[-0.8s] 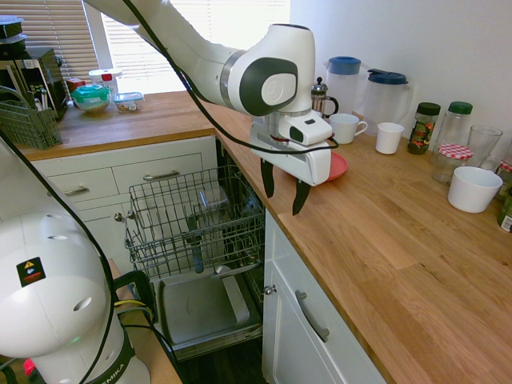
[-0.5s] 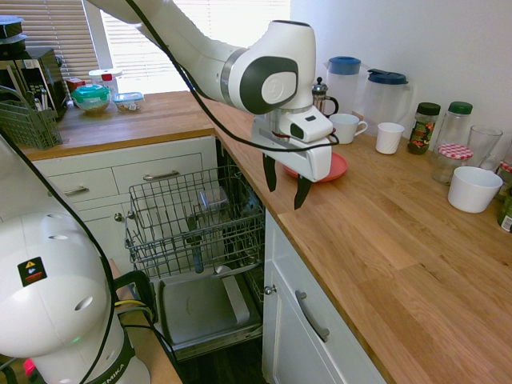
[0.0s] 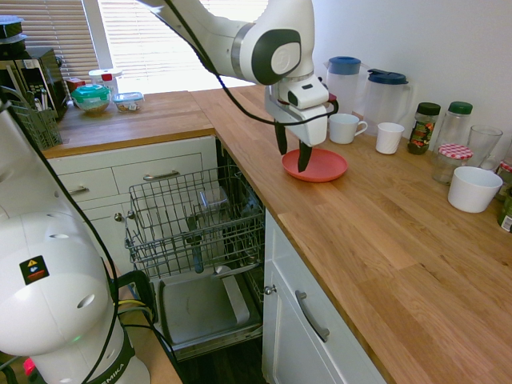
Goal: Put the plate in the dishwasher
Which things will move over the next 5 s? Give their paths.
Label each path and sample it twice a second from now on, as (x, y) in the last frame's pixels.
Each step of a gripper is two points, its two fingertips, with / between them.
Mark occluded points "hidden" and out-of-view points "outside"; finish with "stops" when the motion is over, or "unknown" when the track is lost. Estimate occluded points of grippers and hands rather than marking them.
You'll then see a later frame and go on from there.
red plate: (314, 165) (314, 165) (314, 165) (314, 165) (315, 164) (316, 162) (311, 156) (265, 130) (241, 135) (212, 143) (206, 164)
gripper: (311, 173)/(294, 157) (340, 180)/(327, 165) (342, 188)/(330, 172) (338, 192)/(327, 178) (337, 190)/(331, 181) (338, 183)/(338, 182) (337, 150)/(337, 150) (286, 107)/(286, 107) (255, 106)/(255, 106) (221, 113)/(221, 113) (211, 136)/(211, 136)

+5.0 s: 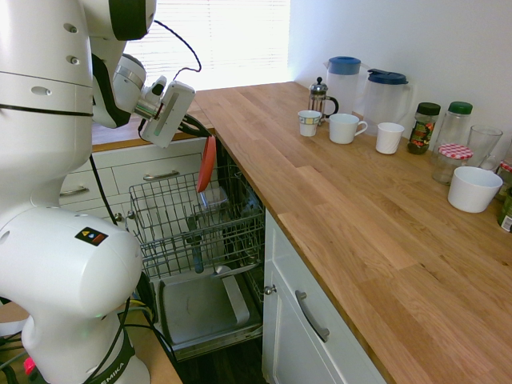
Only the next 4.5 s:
red plate: (206, 164) (205, 174) (196, 188) (195, 198) (194, 197) (187, 200) (185, 204) (184, 207) stops
gripper: (211, 136)/(211, 136) (208, 147)/(208, 147) (199, 159)/(199, 159) (199, 171)/(199, 171) (193, 170)/(193, 170) (185, 175)/(185, 175) (183, 181)/(183, 181) (182, 186)/(182, 186) (185, 180)/(180, 189) (183, 166)/(173, 183)

